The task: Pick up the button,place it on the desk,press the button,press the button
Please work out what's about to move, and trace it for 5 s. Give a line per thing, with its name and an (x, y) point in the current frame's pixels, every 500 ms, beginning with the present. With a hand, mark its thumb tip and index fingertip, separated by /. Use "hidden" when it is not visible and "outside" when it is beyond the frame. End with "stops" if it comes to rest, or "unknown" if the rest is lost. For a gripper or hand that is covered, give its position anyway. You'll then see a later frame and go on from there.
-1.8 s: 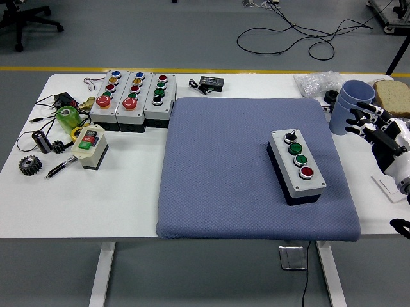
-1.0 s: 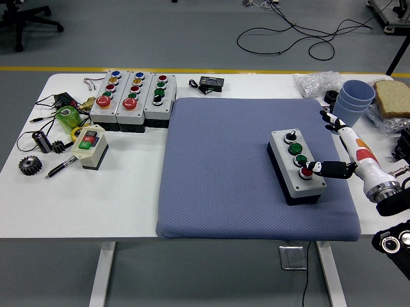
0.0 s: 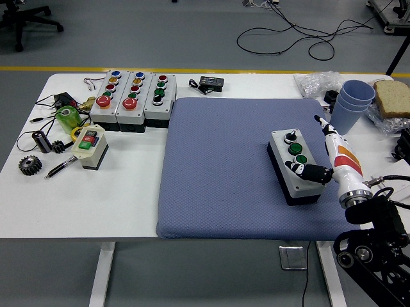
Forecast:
grey four-control button box: (296, 166) (296, 166) (296, 166) (296, 166) (296, 166) (298, 167) (297, 165) (297, 167) (296, 166) (289, 166) (265, 169)
five-fingered robot hand: (286, 163)/(315, 116) (277, 164)/(309, 122) (273, 169)/(306, 132) (274, 169)/(307, 135) (272, 176)/(304, 139) (274, 176)/(308, 142) (276, 175)/(307, 139) (279, 171)/(306, 137) (279, 170)/(303, 137) (274, 171)/(293, 139) (255, 179)/(263, 143)

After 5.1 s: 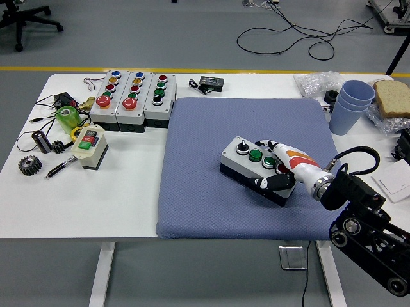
grey four-control button box: (259, 170) (234, 170) (224, 172) (232, 175) stops
five-fingered robot hand: (250, 180)/(256, 143) (230, 185)/(224, 145) (224, 187)/(209, 148) (231, 190)/(216, 153) (234, 190)/(219, 152) (239, 176)/(226, 131) (249, 164)/(240, 119) (257, 174)/(254, 142) (259, 184)/(258, 159) (261, 189)/(260, 165) (254, 185)/(253, 161)

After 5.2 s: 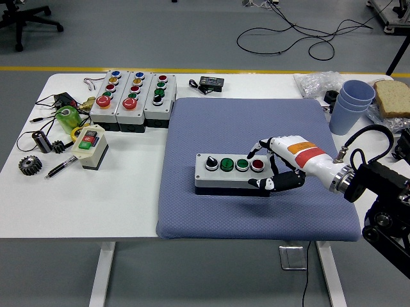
five-fingered robot hand: (249, 181)/(249, 157) (239, 186)/(238, 162) (241, 187)/(241, 163) (243, 189)/(243, 165) (246, 163)/(247, 141) (263, 134)/(268, 111) (309, 120)/(304, 105) (338, 125)/(323, 112) (339, 129)/(325, 117) (336, 132)/(324, 120) (333, 134)/(321, 123)

